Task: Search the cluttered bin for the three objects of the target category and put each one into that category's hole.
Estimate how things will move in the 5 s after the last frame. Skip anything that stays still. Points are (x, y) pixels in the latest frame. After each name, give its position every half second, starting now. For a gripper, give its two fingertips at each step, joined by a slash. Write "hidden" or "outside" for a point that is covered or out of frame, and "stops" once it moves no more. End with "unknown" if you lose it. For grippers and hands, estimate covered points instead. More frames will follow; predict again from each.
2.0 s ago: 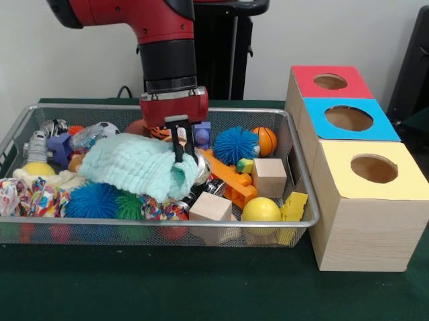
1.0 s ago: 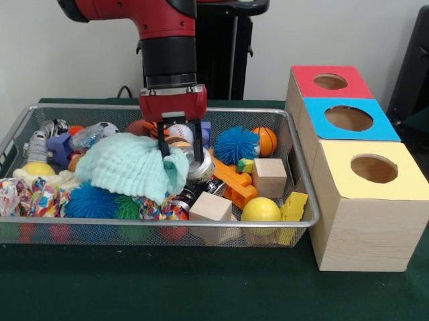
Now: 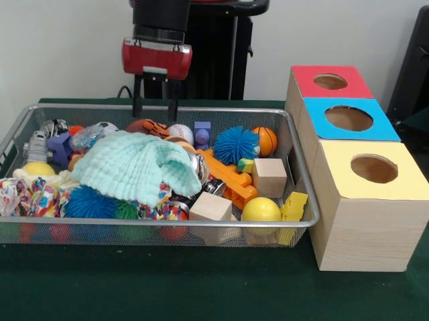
gripper: (163, 120)/(138, 117) (130, 104)/(104, 99) (86, 121)/(61, 117) (88, 135)/(65, 135) (117, 135)/(92, 136) (126, 131)/(102, 133) (138, 129)/(113, 131) (152, 128)/(127, 130) (135, 119)/(110, 120) (105, 108)/(78, 107) (88, 109)/(61, 107)

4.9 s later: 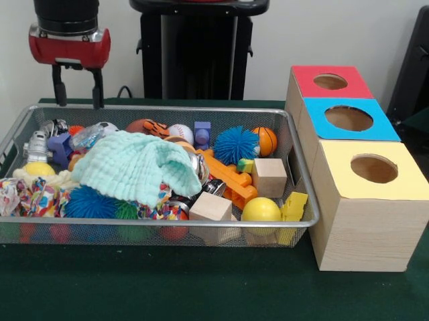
gripper: (90, 108)/(63, 106) (88, 117)/(61, 115) (100, 130)/(74, 130) (105, 140)/(81, 140) (113, 150)/(89, 151) (109, 152)/(86, 153) (79, 142)/(55, 141) (57, 124)/(33, 123) (84, 123)/(61, 122) (101, 134)/(77, 135) (98, 135)/(73, 135)

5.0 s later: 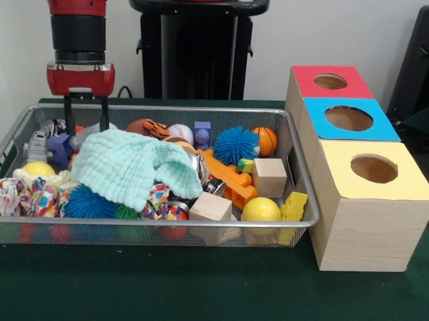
crushed clear plastic bottle: (87, 137) (87, 136) (88, 136) (88, 136) (85, 136) (83, 136) (80, 137) (77, 140) (72, 141) (70, 143) (71, 138)
gripper: (98, 136)/(73, 136) (100, 123)/(77, 123) (106, 125)/(84, 126) (117, 133)/(95, 134) (115, 138)/(93, 139) (114, 138)/(92, 139) (98, 138)/(77, 139) (87, 138)/(66, 139) (94, 143)/(74, 144) (86, 150)/(86, 150) (88, 149)/(88, 149)

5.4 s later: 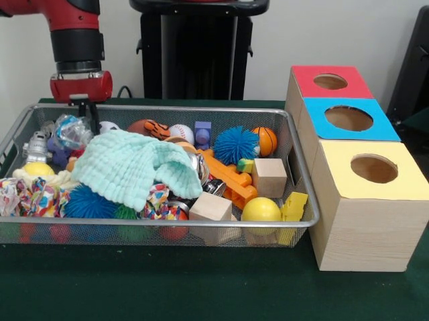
crushed clear plastic bottle: (73, 132) (69, 107) (75, 99) (112, 96) (156, 79) (189, 55) (211, 37) (225, 29) (249, 28) (274, 29) (282, 40)
gripper: (89, 138)/(89, 138) (86, 113)/(86, 113) (88, 107)/(88, 107) (132, 103)/(132, 103) (174, 85)/(174, 85) (204, 57)/(204, 57) (220, 40)/(220, 40) (233, 34)/(233, 34) (258, 31)/(258, 31) (280, 37)/(280, 37) (288, 48)/(288, 48)

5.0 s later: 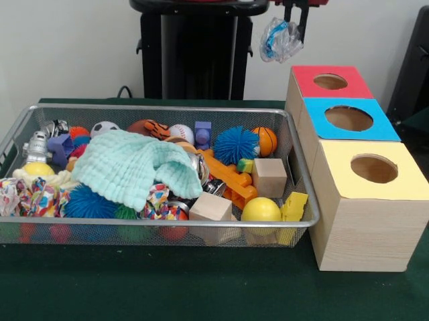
crushed clear plastic bottle: (282, 40) (301, 51) (326, 58) (337, 70) (326, 86) (310, 100) (307, 107) (337, 101) (342, 100) (323, 104) (312, 104)
gripper: (287, 47)/(287, 47) (304, 57)/(304, 57) (331, 66)/(331, 66) (344, 77)/(344, 77) (339, 95)/(339, 95) (311, 101)/(311, 101) (311, 106)/(311, 106) (342, 102)/(342, 102) (349, 101)/(349, 101) (326, 108)/(326, 108) (316, 107)/(316, 107)

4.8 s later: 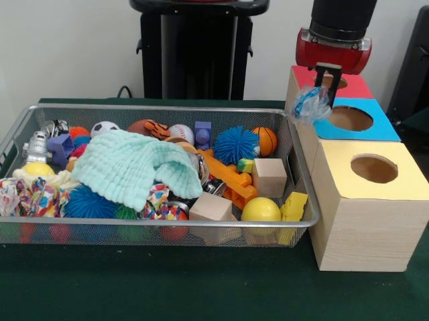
crushed clear plastic bottle: (312, 104) (312, 102) (319, 102) (330, 103) (341, 103) (349, 110) (349, 117) (349, 121) (346, 128) hidden hidden
gripper: (316, 108)/(316, 108) (315, 105)/(315, 105) (320, 105)/(320, 105) (334, 105)/(334, 105) (344, 105)/(344, 105) (352, 112)/(352, 112) (351, 122)/(351, 122) (349, 129)/(349, 129) (345, 145)/(345, 145) (350, 152)/(327, 149) (350, 152)/(328, 149)

